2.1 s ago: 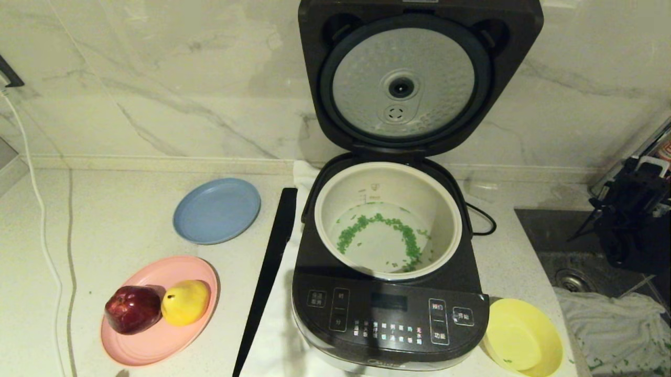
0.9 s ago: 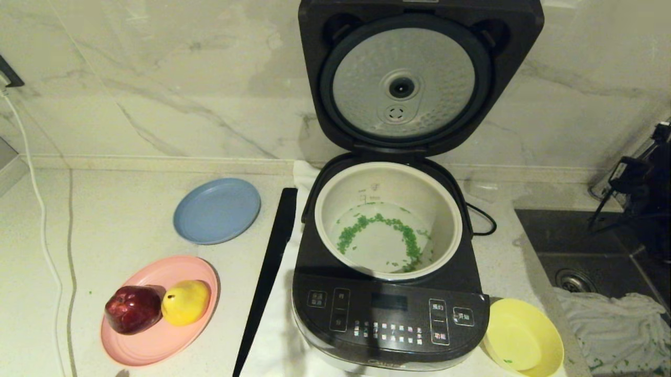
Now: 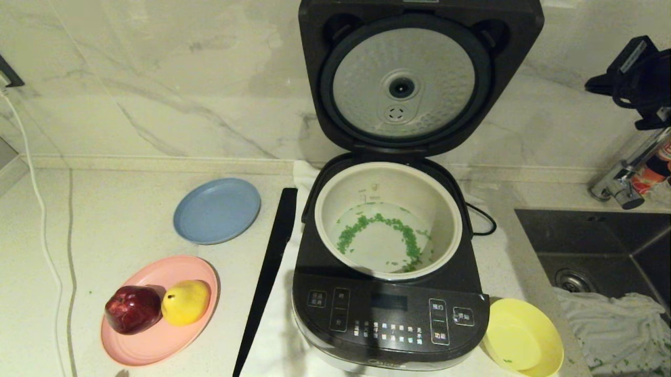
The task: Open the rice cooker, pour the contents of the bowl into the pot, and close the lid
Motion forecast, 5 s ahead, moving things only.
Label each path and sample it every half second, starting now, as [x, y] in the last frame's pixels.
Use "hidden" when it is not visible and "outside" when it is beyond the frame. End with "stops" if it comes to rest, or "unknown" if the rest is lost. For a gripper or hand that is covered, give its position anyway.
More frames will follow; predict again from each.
black rice cooker lid: [411, 71] [411, 71] [411, 71] [411, 71] [413, 71] [412, 100] [410, 129] [408, 160] [392, 213] [391, 220] [391, 220]
robot's right gripper: [597, 87] [560, 63] [527, 54] [500, 57] [490, 62] [486, 60] [502, 65] [492, 138] [482, 221] [467, 251] [479, 237]

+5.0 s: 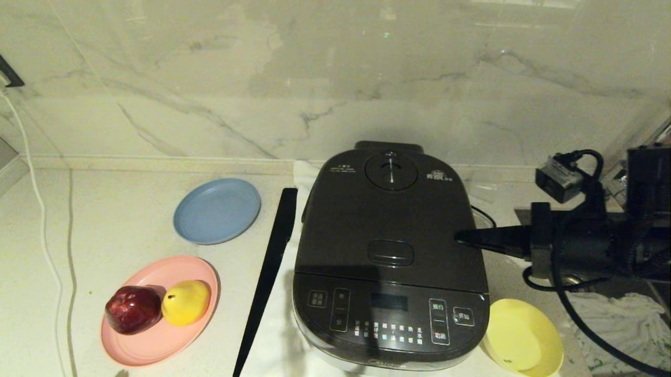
robot's right gripper: [479, 237] [557, 214] [544, 295] [520, 307] [493, 306] [482, 306] [479, 306] [472, 302] [468, 308] [468, 315] [471, 318]

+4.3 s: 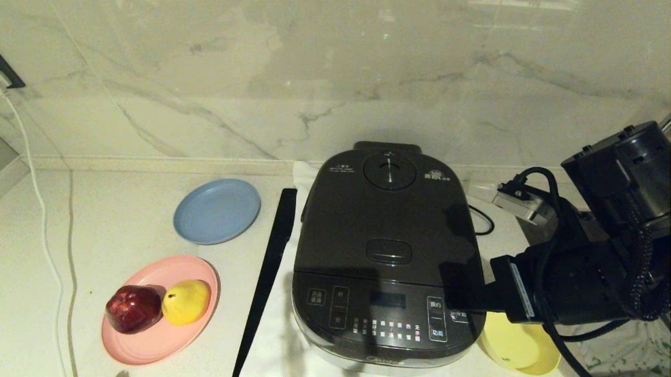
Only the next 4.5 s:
robot's right gripper: [467, 310] [470, 317] [472, 318] [485, 296] [540, 230] outside outside outside outside outside

